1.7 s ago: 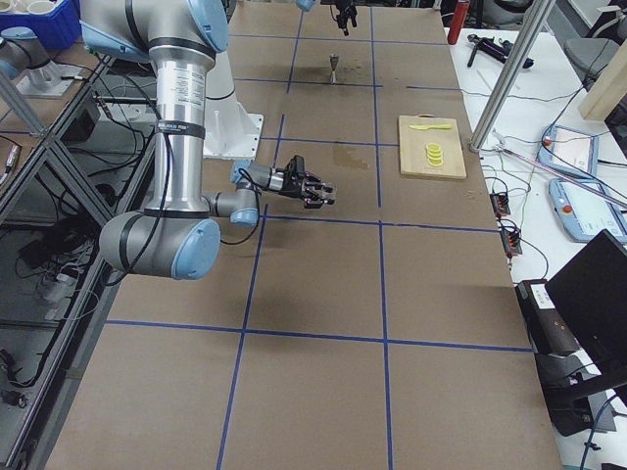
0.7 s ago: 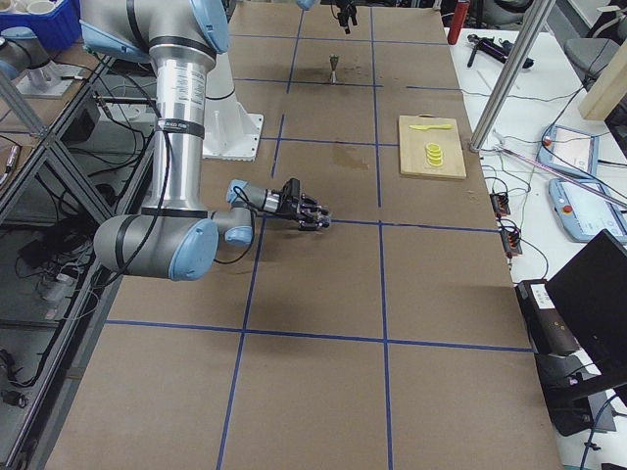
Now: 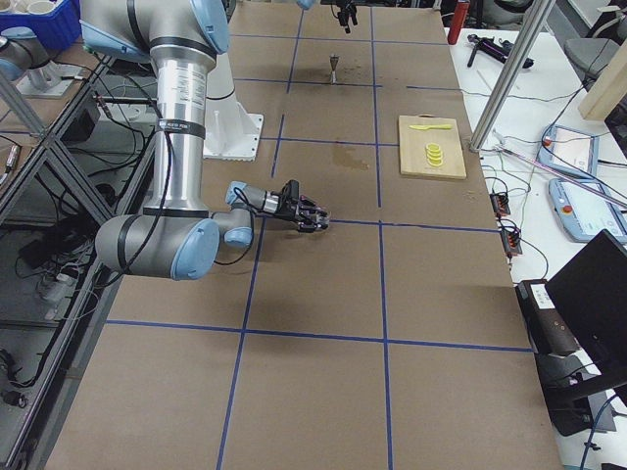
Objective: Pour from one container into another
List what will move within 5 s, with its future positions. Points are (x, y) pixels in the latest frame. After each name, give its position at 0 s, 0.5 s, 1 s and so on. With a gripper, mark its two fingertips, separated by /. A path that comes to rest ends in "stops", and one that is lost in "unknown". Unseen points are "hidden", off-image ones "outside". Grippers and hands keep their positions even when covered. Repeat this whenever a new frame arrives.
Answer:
robot's right gripper: (328, 217)/(328, 227) (327, 216)/(327, 228) (326, 214)/(326, 229) (325, 214)/(326, 229) (324, 213)/(325, 230) (324, 211)/(324, 230) (321, 210)/(322, 230) (311, 206)/(313, 227) (297, 207)/(300, 229) (298, 218)/(302, 241) (307, 245)/(314, 269)

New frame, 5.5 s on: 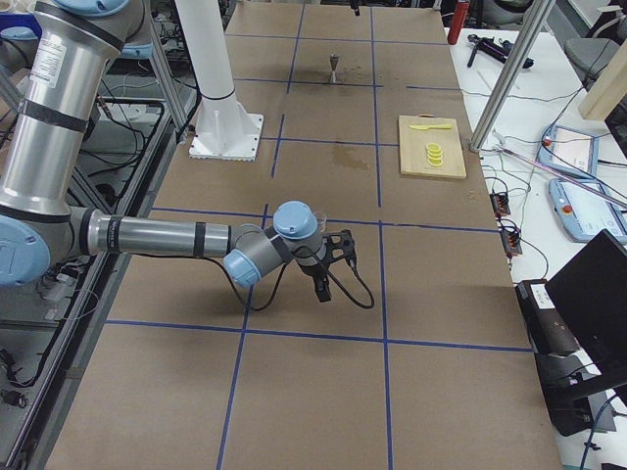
robot's left gripper: (362, 10)/(356, 20) (357, 3)/(353, 12) (347, 6)/(344, 13) (346, 6)/(343, 13) (351, 4)/(347, 11) outside/(347, 6) outside stops
robot's right gripper: (323, 267)/(328, 296) (334, 263)/(339, 294) (326, 254)/(334, 285) (320, 263)/(327, 295) (313, 268)/(319, 300) (313, 276)/(317, 309) (315, 279)/(321, 311) (316, 278)/(322, 310) stops

